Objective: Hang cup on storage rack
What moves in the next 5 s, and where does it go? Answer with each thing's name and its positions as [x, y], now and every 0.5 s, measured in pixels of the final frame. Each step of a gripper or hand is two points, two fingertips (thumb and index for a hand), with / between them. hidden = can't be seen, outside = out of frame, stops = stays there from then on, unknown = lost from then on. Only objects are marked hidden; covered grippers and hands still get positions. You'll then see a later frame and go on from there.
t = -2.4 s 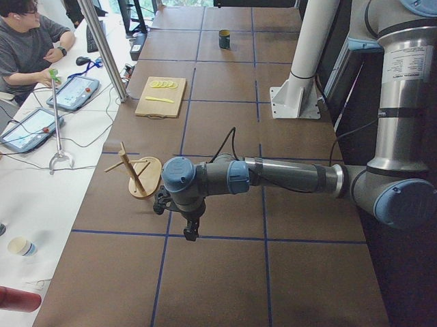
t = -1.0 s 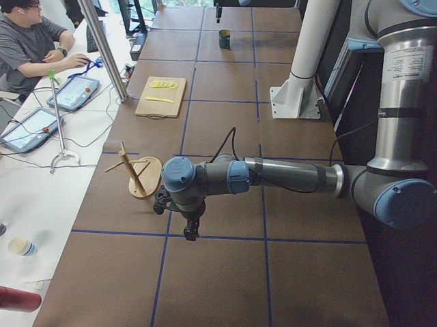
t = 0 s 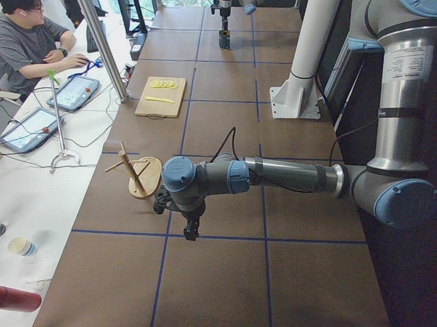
dark teal cup: [225, 39] [225, 39] [221, 46] [217, 54] [213, 62] [216, 76] [219, 89] [220, 95] stops
robot's right gripper: [225, 33]/[224, 27] [225, 35]/[224, 32] [223, 35]/[223, 34] [215, 36]/[214, 36] [213, 58]/[213, 58] [216, 84]/[216, 84] [219, 90]/[220, 89] [220, 89]/[220, 89] [219, 89]/[220, 82] [208, 69]/[210, 60] [195, 42]/[195, 34]

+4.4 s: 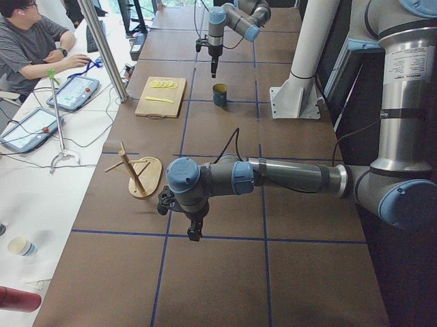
robot's left gripper: [200, 236]/[205, 211] [200, 236]/[206, 211] [192, 231]/[200, 207] [184, 224]/[194, 201] [174, 198]/[189, 179] [179, 147]/[196, 136] [196, 112]/[213, 106] [209, 101]/[225, 97] [219, 99]/[234, 96] [219, 102]/[233, 99] [217, 104]/[229, 101]
robot's right gripper: [213, 76]/[215, 67] [198, 50]/[198, 42] [198, 28]/[195, 20] [209, 8]/[205, 2] outside stops

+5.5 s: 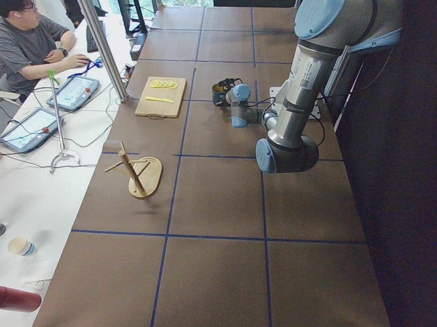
dark teal cup: [219, 95] [208, 89] [197, 83] [180, 82] [157, 87] [145, 96] [136, 106] [129, 115] [128, 123] [127, 131] [128, 137]
hand on the left: [83, 59]/[90, 60] [70, 55]/[76, 57] [58, 52]/[63, 54] [40, 62]/[43, 66] [16, 87]/[17, 95] [9, 92]/[9, 101] [8, 92]/[7, 101] stops
robot's left gripper: [218, 105]/[225, 103] [220, 102]/[223, 101] [212, 92]/[215, 90] [189, 87]/[190, 83] [167, 83]/[165, 79] [146, 83]/[143, 81] [139, 93]/[135, 91] [139, 106]/[136, 104] [137, 117]/[133, 115] [135, 122]/[132, 121] [137, 128]/[133, 127]

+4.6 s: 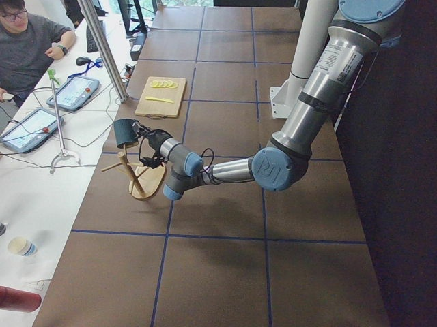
dark teal cup: [126, 133] [129, 139] [130, 144] [129, 146] [128, 148] stops
hand on the left: [6, 92]/[4, 101] [6, 92]/[4, 100] [6, 91]/[4, 100] [6, 91]/[4, 100] [6, 91]/[4, 100] [6, 91]/[4, 100] [6, 91]/[4, 100] [6, 91]/[4, 100] [6, 91]/[4, 100] [11, 89]/[10, 96] [18, 84]/[19, 90]
robot's left gripper: [135, 123]/[131, 122] [137, 129]/[134, 129] [139, 133]/[136, 132] [140, 135]/[136, 134] [141, 136]/[136, 135] [148, 140]/[136, 137] [159, 140]/[145, 136] [176, 136]/[167, 124] [173, 147]/[172, 125] [161, 173]/[171, 151] [139, 201]/[157, 186]

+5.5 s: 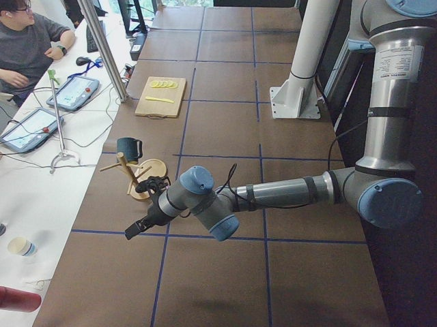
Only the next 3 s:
hand on the left: [26, 79]/[28, 84] [17, 56]/[19, 60] [9, 33]/[11, 37] [4, 20]/[6, 25] outside [8, 93]/[9, 103] [9, 92]/[9, 102]
hand on the right: [48, 49]/[45, 53] [41, 39]/[38, 43] [33, 29]/[30, 33] [28, 18]/[24, 20] [25, 6]/[19, 4] [32, 11]/[27, 6] [30, 20]/[25, 13]
robot's left gripper: [128, 236]/[149, 224] [149, 261]/[169, 244] [194, 250]/[200, 225] [211, 246]/[212, 221] stops

